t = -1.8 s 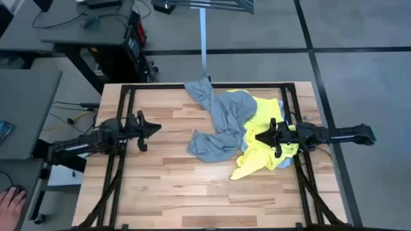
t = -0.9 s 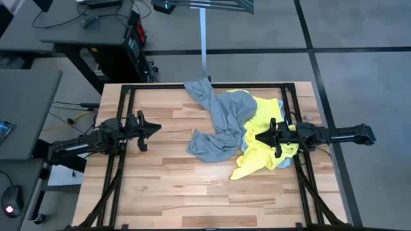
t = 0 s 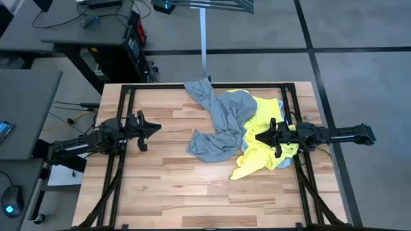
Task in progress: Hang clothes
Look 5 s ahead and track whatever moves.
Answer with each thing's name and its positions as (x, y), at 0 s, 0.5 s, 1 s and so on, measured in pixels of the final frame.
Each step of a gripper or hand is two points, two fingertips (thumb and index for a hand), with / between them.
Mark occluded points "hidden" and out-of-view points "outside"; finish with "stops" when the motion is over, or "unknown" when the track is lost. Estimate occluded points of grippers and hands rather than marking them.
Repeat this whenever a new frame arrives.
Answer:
robot's left gripper: (162, 127)/(162, 128) (162, 127)/(162, 128) (162, 127)/(162, 128) (162, 127)/(162, 128) (161, 124)/(161, 125) (158, 103)/(158, 104) (196, 112)/(196, 113) (207, 124)/(207, 125) (209, 127)/(210, 131) (216, 135)/(217, 141) (223, 139)/(224, 145)
robot's right gripper: (255, 138)/(255, 136) (255, 138)/(255, 136) (255, 138)/(255, 136) (255, 138)/(255, 136) (255, 137)/(255, 136) (256, 126)/(256, 125) (256, 125)/(256, 124) (255, 128)/(255, 126) stops

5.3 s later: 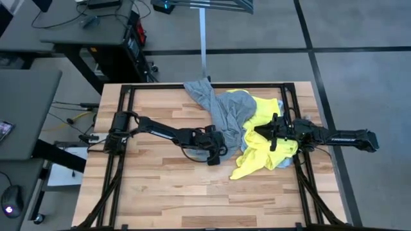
gray t-shirt: (222, 121) (222, 121) (220, 120) (215, 115) (210, 111) (205, 107) (204, 104) stops
human hand: outside outside outside outside outside outside (284, 192)/(294, 182) (277, 182)/(290, 171) (279, 178)/(291, 168) (281, 178)/(294, 169) (287, 187)/(301, 176)
robot's left gripper: (223, 142)/(223, 149) (220, 140)/(221, 145) (210, 137)/(210, 137) (195, 112)/(195, 112) (196, 99)/(196, 99) (188, 86)/(188, 86) (184, 78)/(184, 78) (182, 76)/(182, 76) stops
robot's right gripper: (254, 129)/(255, 128) (254, 129)/(255, 128) (255, 127)/(255, 126) (252, 113)/(253, 112) (236, 75)/(237, 73) (245, 30)/(246, 28) (239, 11)/(247, 1) (232, 8)/outside (238, 4)/outside (241, 1)/outside outside

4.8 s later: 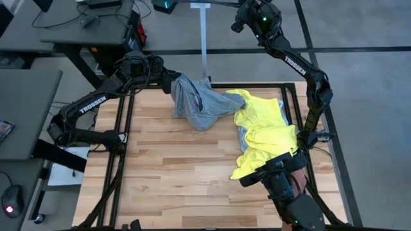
gray clothes hanger: (204, 0) (203, 1) (204, 14) (211, 39) (226, 84) (230, 95) (231, 95) (231, 95) (229, 98) (231, 96) (227, 111)
human hand: (281, 180)/(295, 170) (297, 197)/(311, 186) outside outside outside outside outside outside outside outside outside
robot's left gripper: (181, 73)/(181, 73) (181, 73)/(181, 73) (182, 78)/(182, 78) (176, 101)/(176, 101) (173, 98)/(173, 98) (173, 98)/(173, 98) (172, 100)/(172, 100) (171, 101)/(171, 101) (172, 100)/(172, 100) (172, 100)/(172, 100) (178, 86)/(178, 86)
robot's right gripper: (241, 1)/outside (244, 3)/outside (247, 19)/(249, 16) (256, 50)/(258, 47) (268, 72)/(268, 71) (261, 82)/(261, 82) (241, 96)/(243, 92) (235, 111)/(238, 104) (239, 118)/(241, 114) (247, 117)/(247, 115) (255, 142)/(254, 141)

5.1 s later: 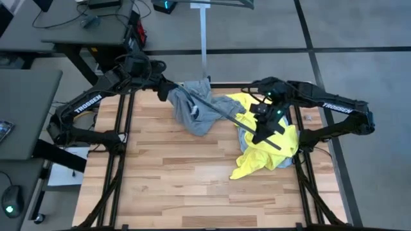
gray clothes hanger: (225, 116) (227, 120) (225, 118) (223, 116) (223, 115) (220, 114) (217, 112) (212, 108) (207, 107) (205, 106) (204, 105)
robot's left gripper: (178, 85)/(178, 85) (179, 88)/(179, 88) (180, 89)/(180, 89) (181, 85)/(181, 85) (180, 90)/(180, 90) (185, 86)/(185, 86) (185, 88)/(185, 88) (192, 86)/(192, 86) (192, 88)/(192, 89) (185, 86)/(186, 90) (179, 80)/(180, 85)
robot's right gripper: (254, 142)/(253, 142) (249, 142)/(248, 142) (248, 142)/(247, 141) (246, 142)/(245, 141) (246, 139)/(245, 139) (243, 139)/(242, 139) (239, 133)/(238, 132) (222, 126)/(221, 126) (216, 123)/(216, 122) (215, 121)/(215, 120) (215, 120)/(214, 119)

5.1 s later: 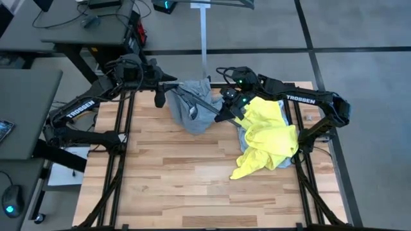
robot's left gripper: (177, 80)/(178, 85) (173, 79)/(174, 84) (167, 79)/(168, 86) (169, 81)/(169, 88) (180, 86)/(179, 92) (185, 89)/(184, 94) (191, 91)/(191, 96) (180, 78)/(180, 85) (167, 76)/(167, 85) (166, 77)/(166, 85) (171, 85)/(171, 87)
robot's right gripper: (215, 120)/(214, 119) (217, 120)/(216, 119) (219, 119)/(218, 118) (220, 119)/(219, 119) (220, 118)/(219, 117) (221, 118)/(220, 118) (220, 117)/(219, 117) stops

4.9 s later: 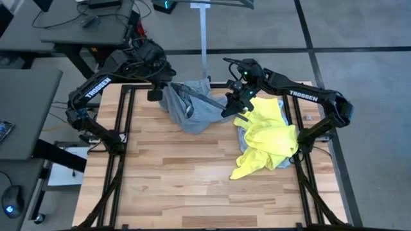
gray clothes hanger: (203, 99) (202, 98) (201, 98) (191, 94) (185, 87) (192, 79) (195, 77) (195, 77) (188, 83) (187, 88) (185, 87)
robot's left gripper: (169, 83)/(169, 86) (184, 88)/(183, 91) (189, 94)/(189, 95) (180, 92)/(180, 93) (174, 86)/(174, 88) (180, 81)/(180, 82) (182, 79)/(182, 80) (182, 79)/(183, 81) (179, 85)/(179, 86) (176, 92)/(176, 93) (172, 89)/(172, 90)
robot's right gripper: (222, 115)/(221, 115) (221, 114)/(220, 114) (221, 114)/(221, 113) (225, 102)/(224, 98) (246, 94)/(249, 91) (213, 104)/(216, 102) (195, 102)/(198, 101) (200, 100)/(201, 100) (219, 93)/(219, 93) (239, 85)/(239, 85) (245, 83)/(245, 83)

